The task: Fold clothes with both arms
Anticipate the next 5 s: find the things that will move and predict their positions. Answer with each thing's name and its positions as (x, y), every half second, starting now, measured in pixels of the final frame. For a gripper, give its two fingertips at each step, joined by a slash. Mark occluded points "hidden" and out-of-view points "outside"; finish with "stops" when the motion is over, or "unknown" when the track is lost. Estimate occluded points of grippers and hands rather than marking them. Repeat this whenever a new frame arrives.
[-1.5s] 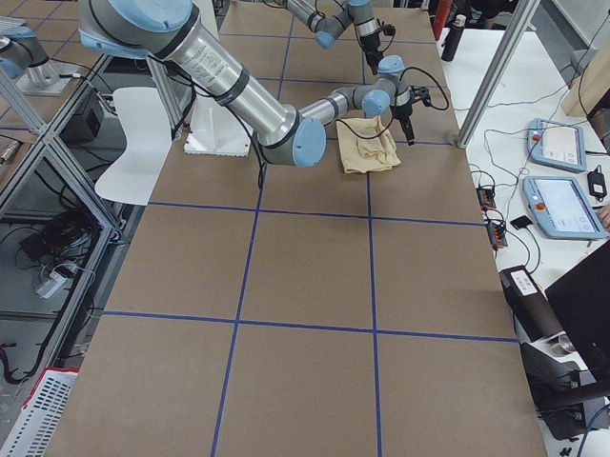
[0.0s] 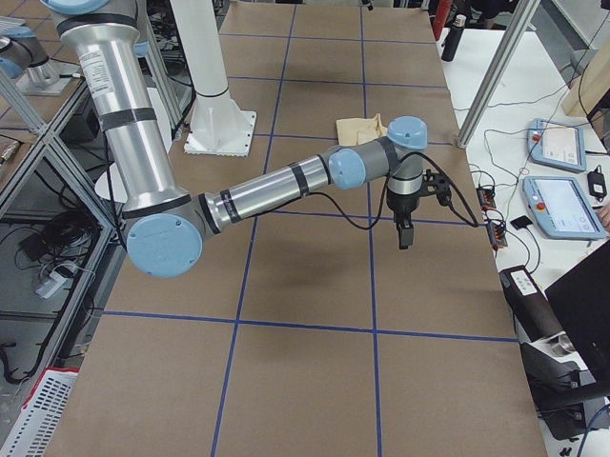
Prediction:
robot's left gripper: (375, 1)/(372, 11) (368, 0)/(366, 10) outside/(357, 3) outside outside stops
robot's right gripper: (399, 220)/(404, 245) (389, 256)/(391, 285) (379, 292)/(382, 326) (357, 310)/(358, 345) (360, 297)/(361, 333) (362, 283)/(362, 317) (342, 288)/(342, 321) (335, 285)/(335, 317) (335, 276)/(335, 308) stops

